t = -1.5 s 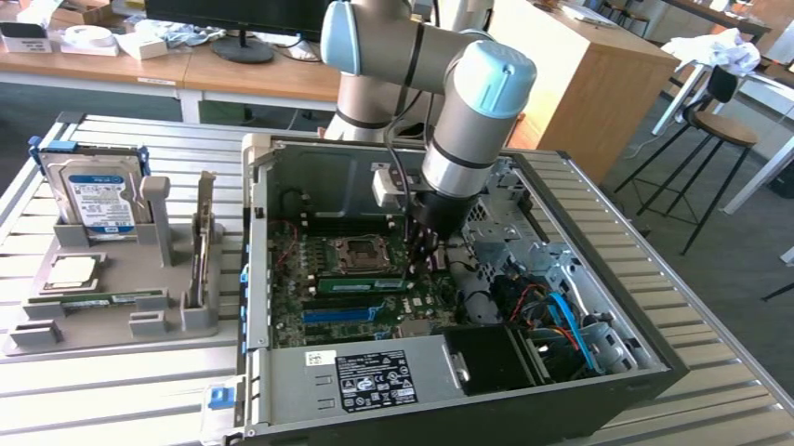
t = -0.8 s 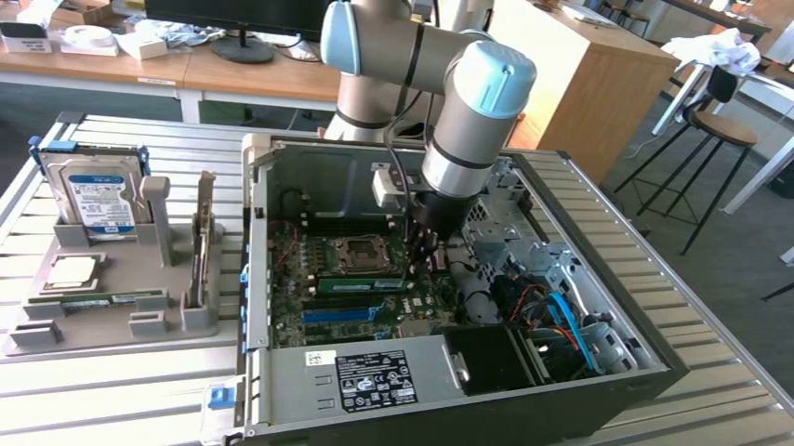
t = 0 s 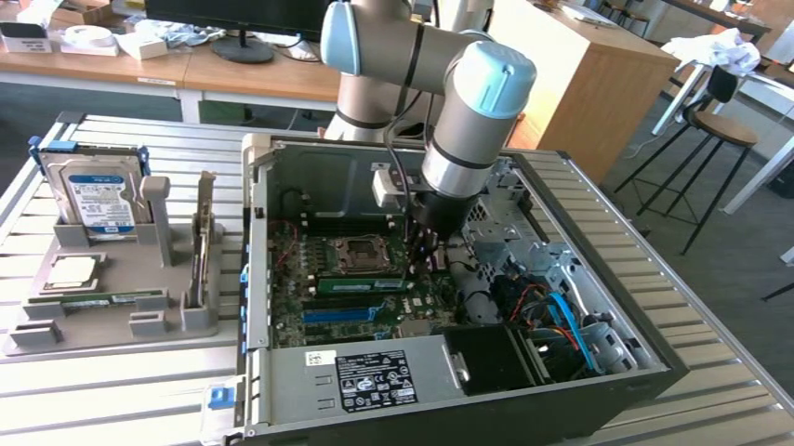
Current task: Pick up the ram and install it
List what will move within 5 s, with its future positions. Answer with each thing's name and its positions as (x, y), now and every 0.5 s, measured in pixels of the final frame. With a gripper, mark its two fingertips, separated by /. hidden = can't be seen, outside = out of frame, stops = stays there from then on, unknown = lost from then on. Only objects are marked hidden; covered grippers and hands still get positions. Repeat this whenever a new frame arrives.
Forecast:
gripper: (408, 277)/(408, 277) (408, 274)/(408, 274) (408, 271)/(408, 271) (409, 268)/(409, 268) (410, 264)/(410, 264) (410, 264)/(410, 264) (405, 264)/(405, 264) (393, 264)/(393, 264) (382, 265)/(382, 265) (373, 265)/(373, 265) (364, 265)/(365, 265)

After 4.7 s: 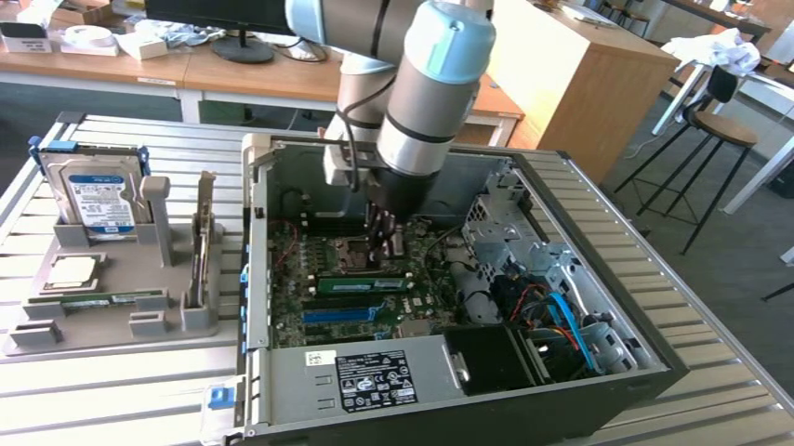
gripper: (370, 265)/(370, 265) (361, 265)/(361, 265) (353, 265)/(353, 266) (349, 266)/(349, 266) (349, 266)/(349, 266) (349, 268)/(349, 268) stops

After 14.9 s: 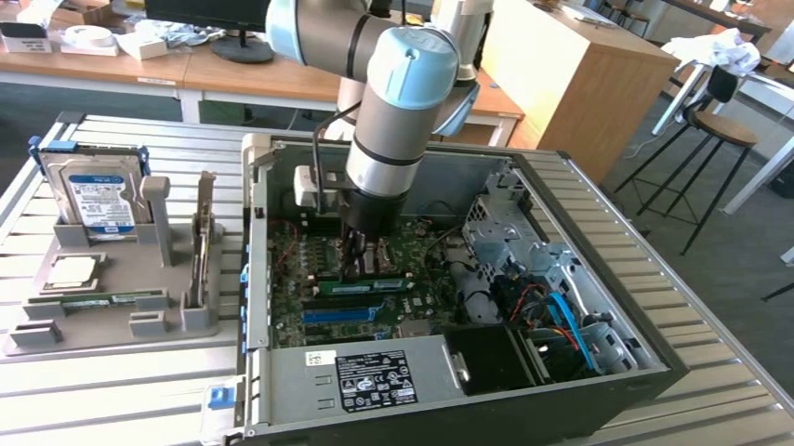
gripper: (346, 280)/(346, 280) (346, 280)/(346, 280) (346, 280)/(346, 280) (346, 280)/(346, 280) (346, 278)/(346, 279) (347, 274)/(347, 274) (349, 268)/(349, 268) (350, 261)/(350, 261) (352, 254)/(352, 254) (354, 246)/(354, 246) (356, 237)/(356, 237)

